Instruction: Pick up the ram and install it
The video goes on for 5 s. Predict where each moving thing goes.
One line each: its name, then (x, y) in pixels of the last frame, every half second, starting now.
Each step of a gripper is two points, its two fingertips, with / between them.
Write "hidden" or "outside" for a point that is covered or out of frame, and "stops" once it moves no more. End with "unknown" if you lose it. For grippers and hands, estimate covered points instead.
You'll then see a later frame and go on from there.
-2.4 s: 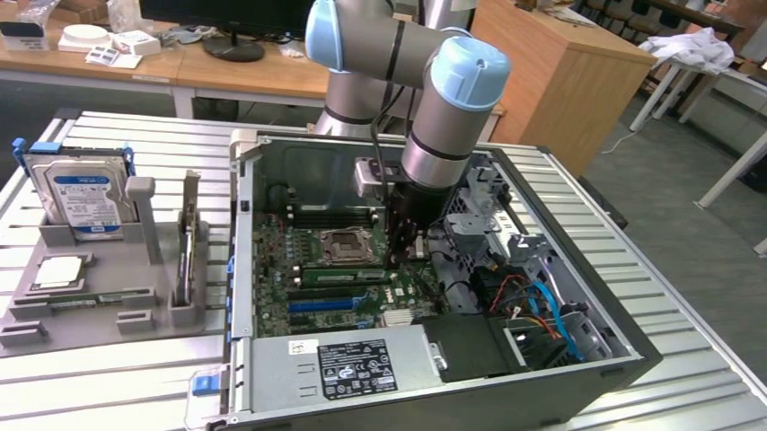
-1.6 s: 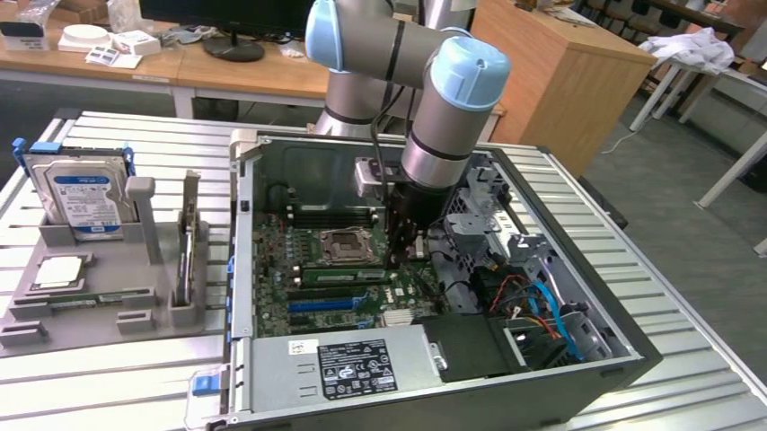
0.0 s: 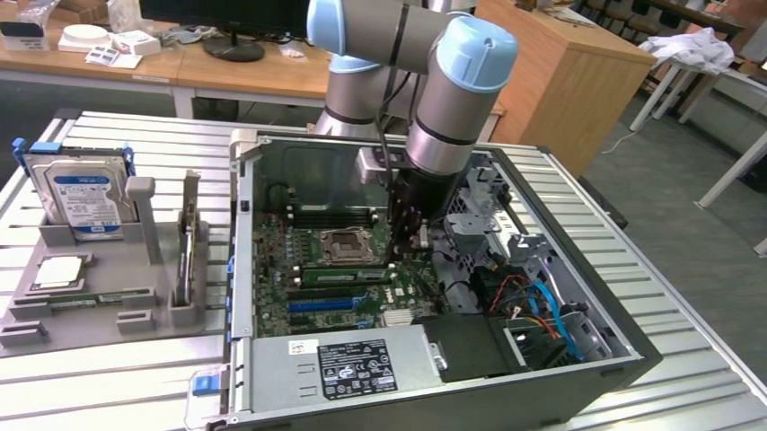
gripper: (392, 259)/(393, 259) (393, 257)/(393, 258) (391, 258)/(391, 258) (383, 258)/(383, 258) (374, 258)/(374, 258) (366, 257)/(366, 258) (356, 257)/(356, 258) (347, 258)/(347, 258) (339, 258)/(339, 258) (333, 258)/(333, 258) (330, 258)/(330, 259)

